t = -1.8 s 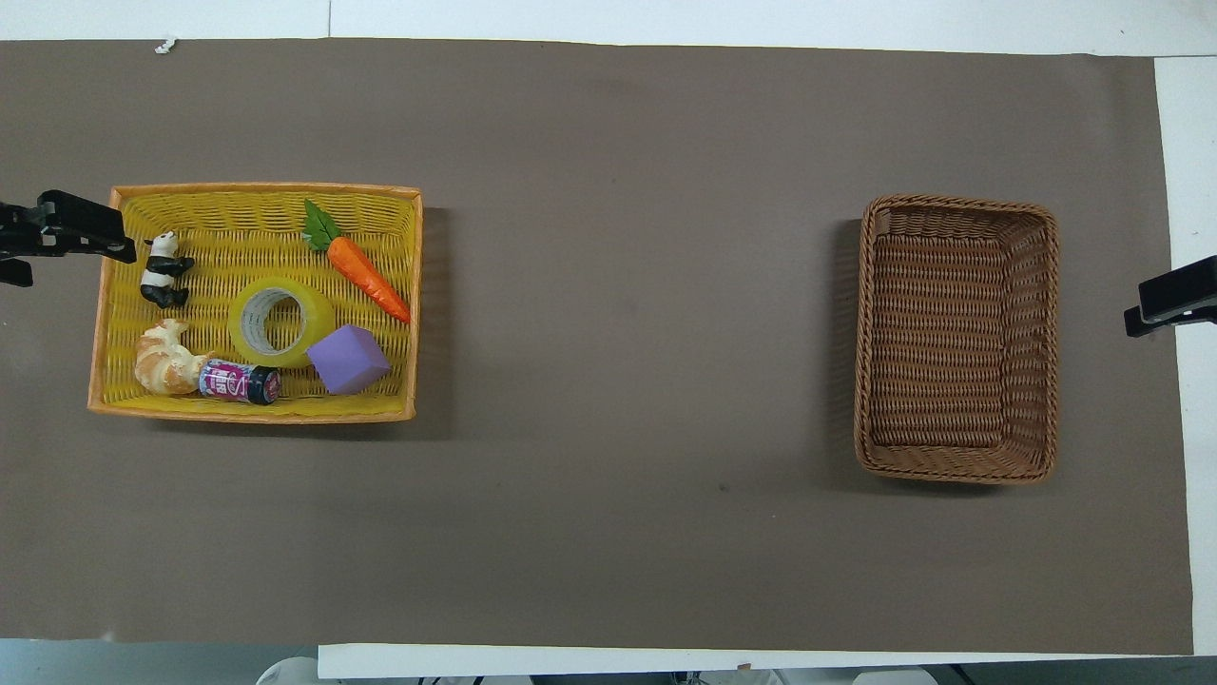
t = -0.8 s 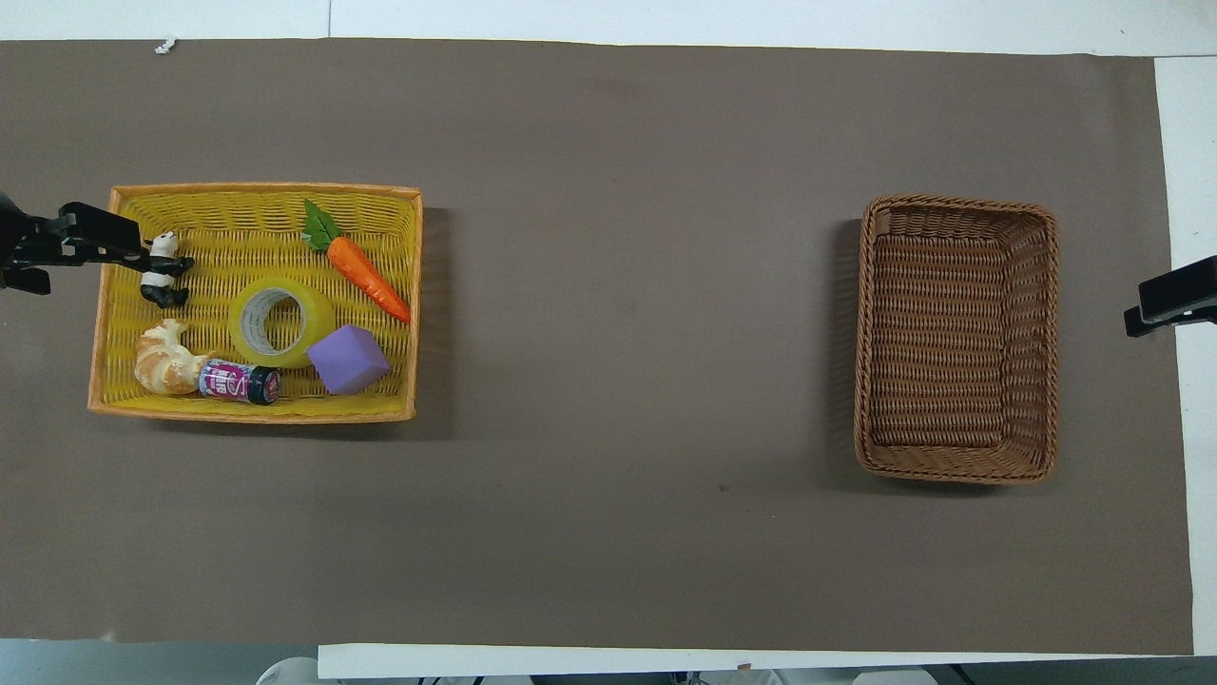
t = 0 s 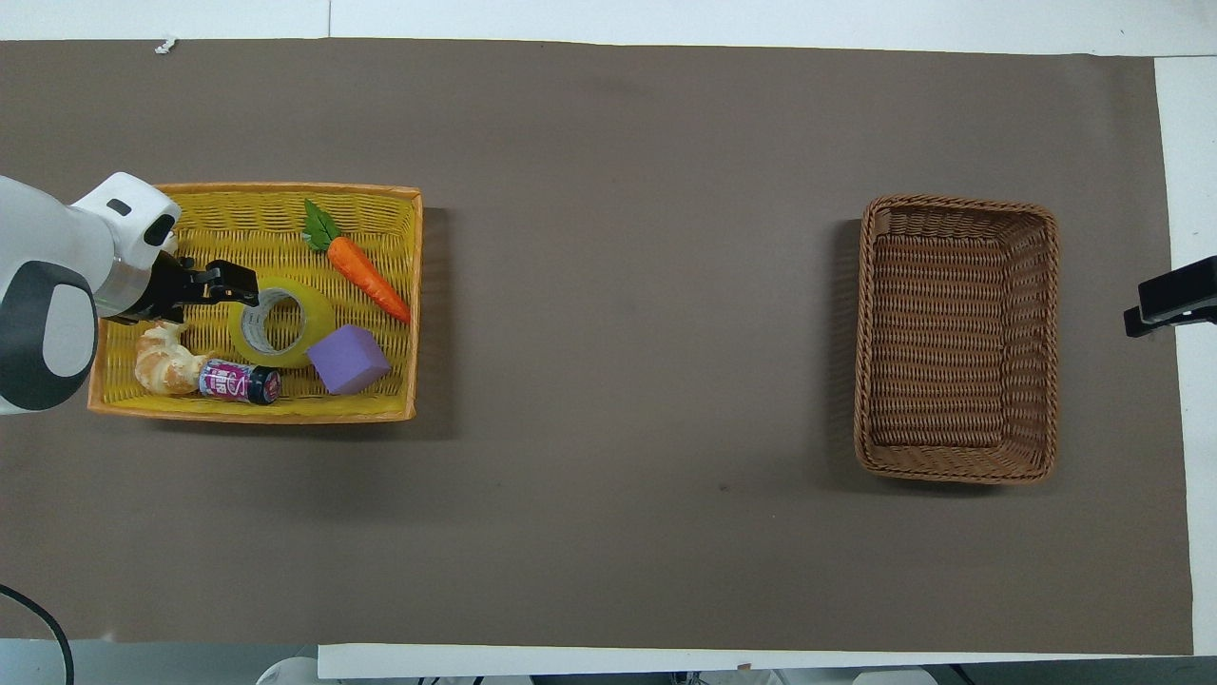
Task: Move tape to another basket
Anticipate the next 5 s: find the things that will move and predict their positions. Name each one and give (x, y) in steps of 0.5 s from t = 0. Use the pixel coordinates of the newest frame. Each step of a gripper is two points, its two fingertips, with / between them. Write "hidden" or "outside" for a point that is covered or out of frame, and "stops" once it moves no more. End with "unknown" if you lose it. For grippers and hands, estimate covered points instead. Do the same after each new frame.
yellow tape roll: (281, 320) (281, 320) (281, 320) (281, 322) (278, 317) (261, 281) (298, 246) (423, 255) (508, 274) (567, 283) (620, 281)
robot's left gripper: (249, 296)/(179, 313) (259, 304)/(193, 321) (271, 312)/(210, 327) (271, 327)/(229, 338) (260, 330)/(246, 334) (238, 300)/(222, 303) (260, 244)/(243, 250) (406, 277)/(390, 283) (479, 293)/(463, 300) (543, 305)/(526, 313) (590, 299)/(573, 308)
robot's right gripper: outside/(1135, 325) outside/(1135, 326) outside/(1134, 326) outside/(1134, 326) outside/(1132, 326) (1192, 330)/(1093, 320) (1143, 320)/(1066, 303) (1082, 316)/(1032, 288) (992, 322)/(969, 282) (875, 300)/(865, 250) (781, 292)/(756, 250)

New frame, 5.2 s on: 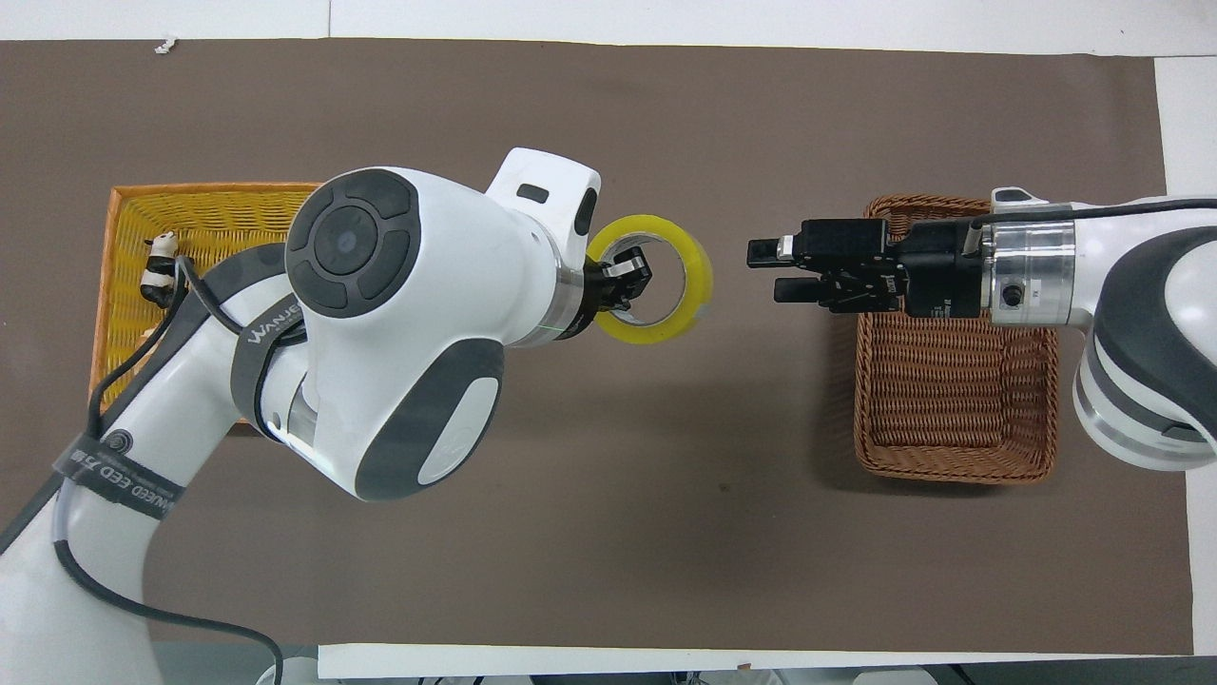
yellow tape roll: (648, 280) (673, 291) (684, 301) (688, 303) (688, 304) (690, 305) (692, 304) (693, 304) (700, 300) (739, 280) (815, 269)
robot's left gripper: (618, 298)/(601, 307) (640, 307)/(623, 316) (655, 320)/(636, 328) (657, 318)/(639, 326) (656, 320)/(638, 328) (658, 322)/(639, 330) (658, 322)/(640, 330) (677, 308)/(626, 330) (672, 301)/(608, 329) (575, 260)/(504, 294) (335, 171)/(259, 222)
robot's right gripper: (773, 290)/(746, 256) (770, 288)/(742, 267) (751, 296)/(720, 278) (728, 297)/(694, 282) (723, 296)/(693, 283) (713, 294)/(692, 286) (713, 294)/(692, 286) (715, 298)/(694, 289) (722, 295)/(702, 285) (758, 275)/(740, 261) (831, 267)/(811, 253)

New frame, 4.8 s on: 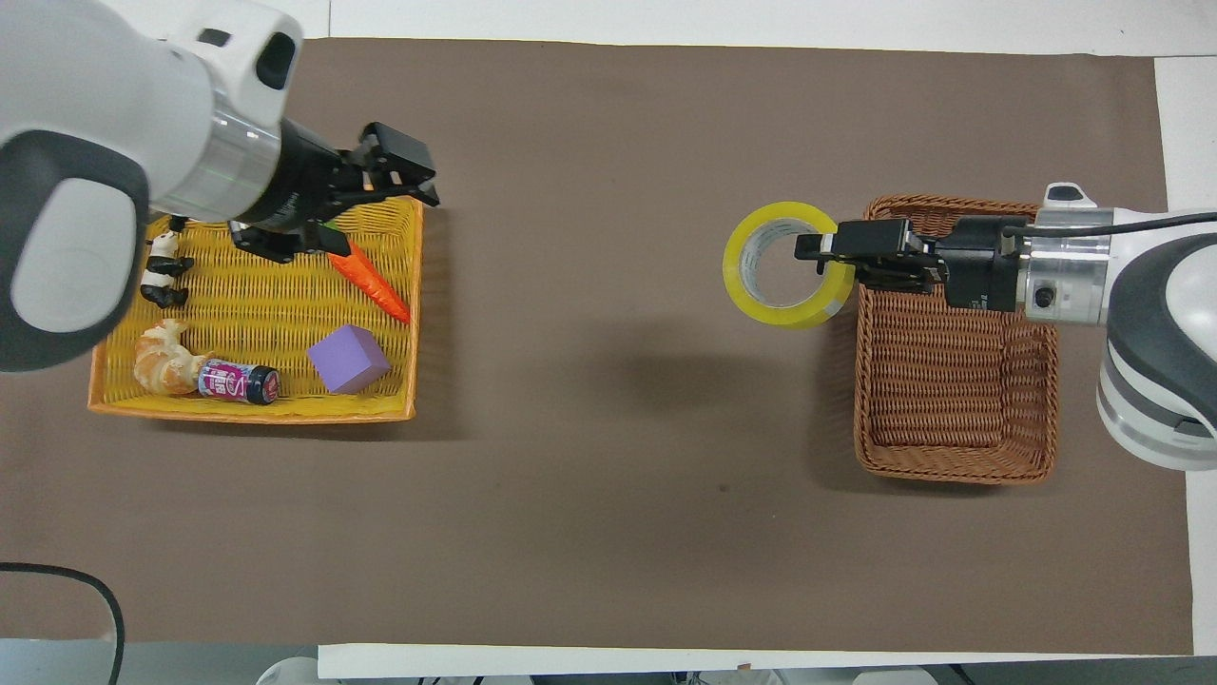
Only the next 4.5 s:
yellow tape roll: (787, 263) (864, 280) (925, 313) (937, 340) (938, 344) (947, 341) stops
robot's left gripper: (427, 195)/(348, 242) (221, 158)/(145, 212) (94, 177)/(4, 219) (108, 184)/(16, 220) (94, 220)/outside (106, 238)/(9, 252) (103, 242)/(6, 257) (116, 247)/(18, 260) stops
robot's right gripper: (812, 264)/(794, 249) (884, 273)/(862, 262) (966, 313)/(947, 305) (957, 337)/(940, 335) (963, 338)/(946, 335) (1014, 335)/(976, 338) (1046, 304)/(1003, 308) (1069, 302)/(1001, 301) (1180, 324)/(1085, 321) outside/(1129, 318)

